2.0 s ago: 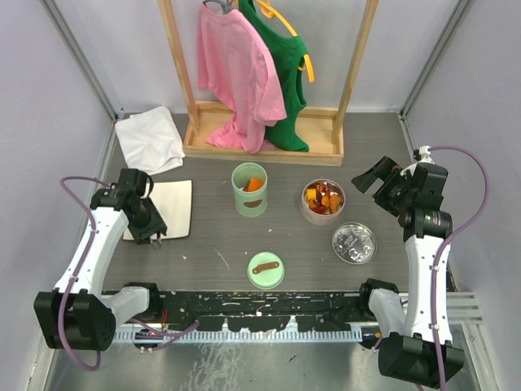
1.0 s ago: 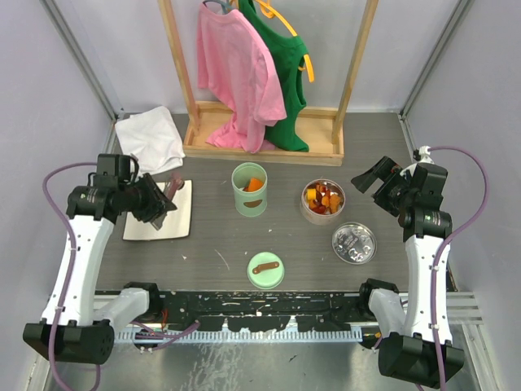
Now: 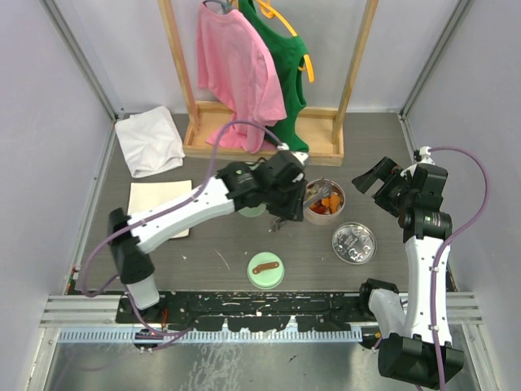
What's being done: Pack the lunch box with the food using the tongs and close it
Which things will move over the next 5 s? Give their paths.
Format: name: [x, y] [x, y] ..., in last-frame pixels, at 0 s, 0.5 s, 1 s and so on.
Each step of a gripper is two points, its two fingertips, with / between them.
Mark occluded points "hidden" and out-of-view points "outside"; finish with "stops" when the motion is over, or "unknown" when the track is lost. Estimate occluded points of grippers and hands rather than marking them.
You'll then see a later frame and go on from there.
metal tongs: [300, 206] [304, 205] [306, 204] [277, 187] [241, 189] [206, 208] [203, 220] [209, 229] [211, 235] stops
robot's left gripper: [292, 214]/[300, 217] [293, 217]/[301, 220] [292, 215]/[304, 221] [282, 203]/[293, 208] [210, 190]/[222, 190] [189, 222]/[203, 221] [198, 235]/[213, 234] [198, 244]/[217, 243] [197, 249]/[220, 249] [194, 241]/[222, 239] [168, 224]/[198, 216]
robot's right gripper: [355, 180]/[377, 196] [356, 182]/[379, 198] [356, 182]/[379, 198] [356, 182]/[379, 198] [355, 181]/[377, 198] [354, 181]/[375, 198] [354, 181]/[376, 197] [353, 181]/[374, 198] [345, 183]/[363, 200] [337, 184]/[354, 197] [285, 217]/[305, 210]

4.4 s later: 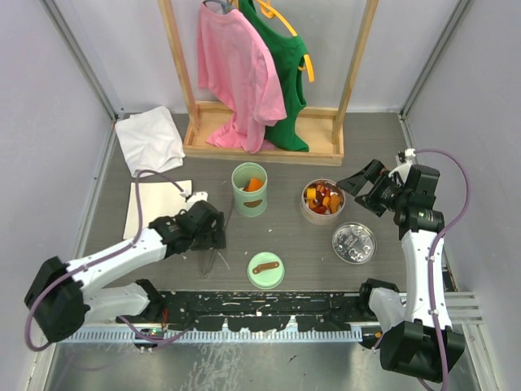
green lid with brown strap: [265, 270] [265, 270] [265, 270] [265, 270] [265, 270] [265, 270] [265, 270] [265, 267] [266, 256] [265, 232] [263, 193]
robot's left gripper: [195, 242]/[222, 241] [171, 224]/[202, 217] [158, 228]/[188, 217] [158, 231]/[188, 219] [159, 232]/[189, 221] [159, 232]/[189, 221] [160, 232]/[189, 221] [159, 232]/[189, 221] [161, 233]/[190, 221] [167, 229]/[196, 218] [177, 216]/[204, 203]
robot's right gripper: [338, 183]/[355, 198] [290, 212]/[309, 208] [269, 274]/[277, 247] [264, 275]/[269, 251] [263, 275]/[265, 253] [264, 278]/[262, 259] [263, 276]/[261, 260] [262, 268]/[261, 263] [265, 254]/[265, 253] [264, 227]/[264, 226] [262, 186]/[263, 185]

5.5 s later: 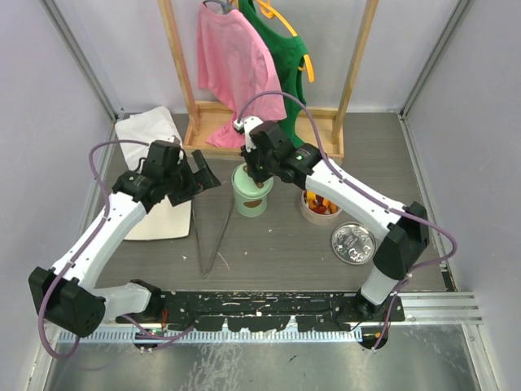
green lid with brown strap: [252, 180] [251, 177] [251, 177] [250, 177] [250, 176] [250, 175] [250, 175] [252, 172] [253, 169] [254, 170] [261, 187]
green canister: [250, 190] [250, 190] [250, 190] [250, 190] [250, 190] [250, 190] [250, 190] [252, 187] [254, 184] [255, 185] [261, 201]
robot's left gripper: [193, 196]/[218, 182] [208, 190]/[230, 177] [220, 189]/[237, 177] [224, 189]/[239, 178] [225, 184]/[240, 173] [224, 178]/[240, 168] [229, 170]/[242, 162] [233, 168]/[243, 162] [235, 166]/[246, 159] [241, 166]/[246, 161] [242, 189]/[249, 184]
robot's right gripper: [250, 173]/[252, 172] [248, 169]/[250, 168] [244, 172]/[245, 172] [245, 170]/[247, 169] [242, 167]/[259, 161] [265, 176]/[281, 177] [262, 167]/[273, 175] [260, 166]/[270, 173] [257, 159]/[269, 167] [257, 158]/[266, 164] [257, 173]/[269, 178]

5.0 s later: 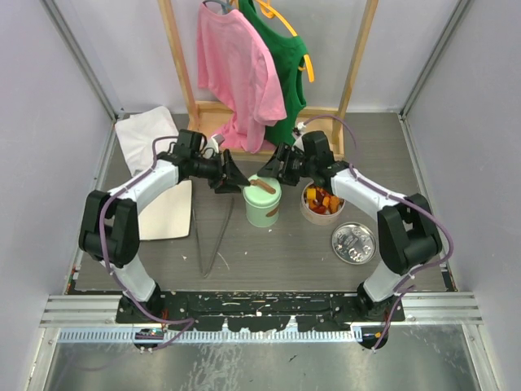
round metal lid with pink top: [354, 243] [354, 243] [354, 243] [354, 243] [354, 243] [354, 243] [354, 243] [355, 243] [358, 239] [365, 222] [368, 213]
robot's left gripper: [242, 192]/[249, 185] [236, 199]/[249, 189] [246, 207]/[253, 202] [247, 205]/[252, 202] [223, 203]/[234, 196] [217, 194]/[231, 185] [216, 197]/[230, 189] [216, 199]/[230, 191] [217, 199]/[231, 191] [217, 200]/[231, 192] [235, 196]/[249, 192]
robot's right gripper: [258, 174]/[270, 180] [269, 179]/[284, 184] [274, 190]/[282, 193] [275, 192]/[282, 194] [309, 186]/[331, 195] [371, 213]/[392, 233] [369, 236]/[385, 256] [370, 237]/[383, 253] [376, 236]/[384, 246] [383, 232]/[385, 234] [378, 222]/[382, 227]

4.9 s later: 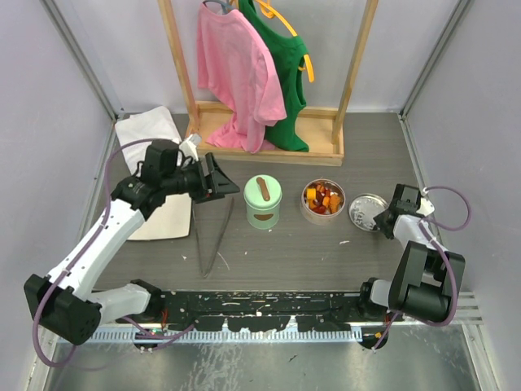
round metal lid with pink top: [369, 213] [363, 213] [374, 182] [344, 175] [328, 177] [324, 178] hidden [320, 172] [319, 174] [322, 173] [325, 172]
robot's left gripper: [225, 195]/[239, 189] [269, 206]/[285, 209] [274, 197]/[294, 200] [291, 184]/[313, 184] [307, 184]/[318, 182] [309, 183]/[313, 183] [301, 178]/[304, 181] [299, 174]/[301, 178] [306, 175]/[308, 179] [308, 175]/[309, 183] [305, 176]/[315, 206]
robot's right gripper: [378, 224]/[383, 230] [377, 227]/[378, 228] [392, 200]/[392, 200] [363, 186]/[363, 186] [345, 185]/[345, 185] [339, 182]/[344, 184] [340, 168]/[351, 179] [342, 154]/[348, 173] [331, 160]/[333, 177] [331, 167]/[331, 172] [334, 164]/[334, 168]

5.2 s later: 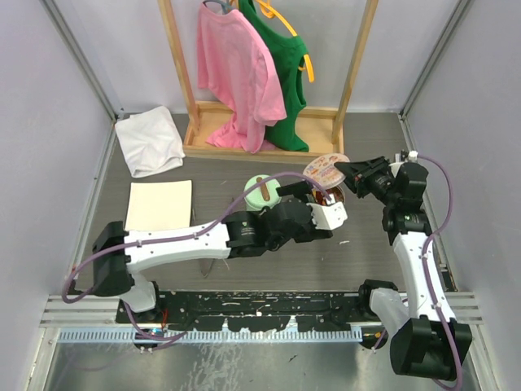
green lid with brown strap: [263, 191] [262, 191] [255, 183] [248, 176] [246, 173] stops
green canister: [263, 204] [262, 204] [255, 197] [249, 190] [246, 187] stops
round metal lid with pink top: [326, 171] [351, 173] [345, 178] [338, 182] [333, 185] [332, 191] [331, 198] [328, 198] [326, 197] [324, 196] [322, 195]
robot's left gripper: [300, 187]/[313, 218] [300, 203]/[318, 230] [290, 202]/[311, 220] [276, 191]/[301, 202] [286, 185]/[311, 190] [291, 191]/[316, 196] [293, 190]/[317, 195] [297, 190]/[321, 195] [299, 194]/[321, 199] [300, 194]/[318, 196] [301, 194]/[316, 196]
robot's right gripper: [336, 164]/[336, 167] [359, 165]/[360, 169] [359, 171]/[359, 175] [350, 172]/[350, 175] [340, 178]/[339, 181] [336, 187]/[337, 191] [338, 191]/[343, 202] [337, 195]/[346, 207] [333, 197]/[343, 209] [331, 194]/[342, 205] [328, 193]/[343, 203]

